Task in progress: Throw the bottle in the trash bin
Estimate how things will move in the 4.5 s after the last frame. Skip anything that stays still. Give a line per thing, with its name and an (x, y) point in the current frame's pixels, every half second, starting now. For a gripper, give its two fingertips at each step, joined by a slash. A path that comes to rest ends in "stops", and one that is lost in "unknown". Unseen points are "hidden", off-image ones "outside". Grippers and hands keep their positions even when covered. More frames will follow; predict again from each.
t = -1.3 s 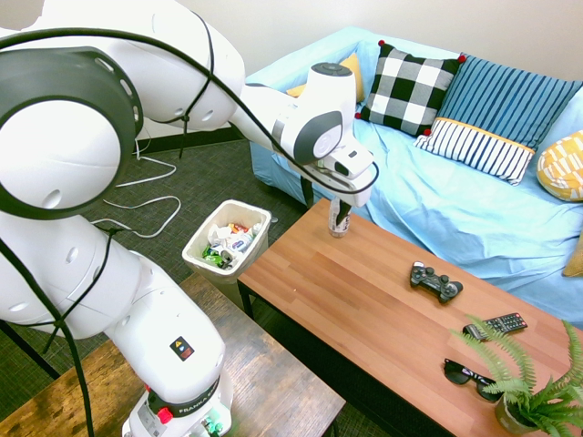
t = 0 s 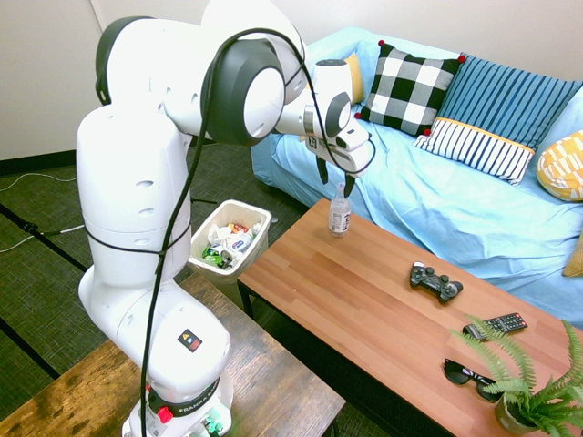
clear plastic bottle: (340, 211) (340, 211) (340, 211) (340, 211) (340, 210) (319, 182) (268, 174) (241, 184) (235, 188) (229, 186)
gripper: (347, 195)/(328, 183) (353, 203)/(335, 191) (355, 203)/(337, 191) (356, 205)/(338, 193) (351, 202)/(340, 195) (340, 178)/(333, 174) (255, 154)/(247, 152) (234, 175)/(227, 174) (237, 172)/(228, 171) (240, 171)/(225, 170)

